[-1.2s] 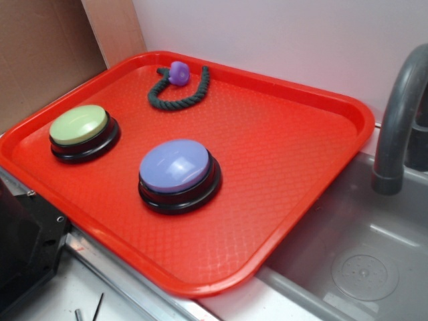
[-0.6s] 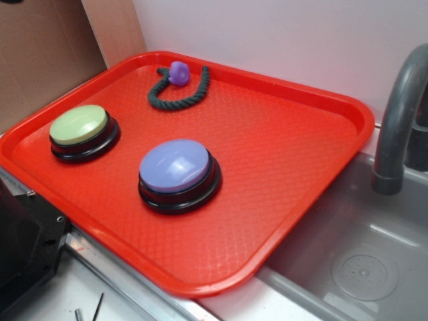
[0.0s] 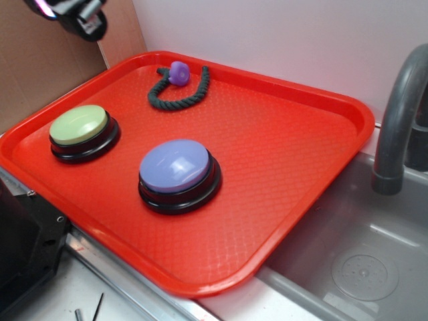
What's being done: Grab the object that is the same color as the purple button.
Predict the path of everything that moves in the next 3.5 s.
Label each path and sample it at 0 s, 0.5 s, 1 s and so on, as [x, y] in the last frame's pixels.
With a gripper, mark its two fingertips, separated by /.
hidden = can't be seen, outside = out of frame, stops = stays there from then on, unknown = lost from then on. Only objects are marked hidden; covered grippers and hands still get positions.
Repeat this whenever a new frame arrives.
small purple rubber duck: [179, 74] [179, 74] [179, 74] [179, 74] [178, 73] [177, 73] [174, 64] [166, 40]
robot's right gripper: [62, 21]/[95, 37] [119, 31]/[158, 45] [153, 48]/[190, 61] [156, 58]/[190, 73] [159, 67]/[191, 83] [170, 73]/[189, 83] [166, 74]/[184, 82] [158, 46]/[177, 49]

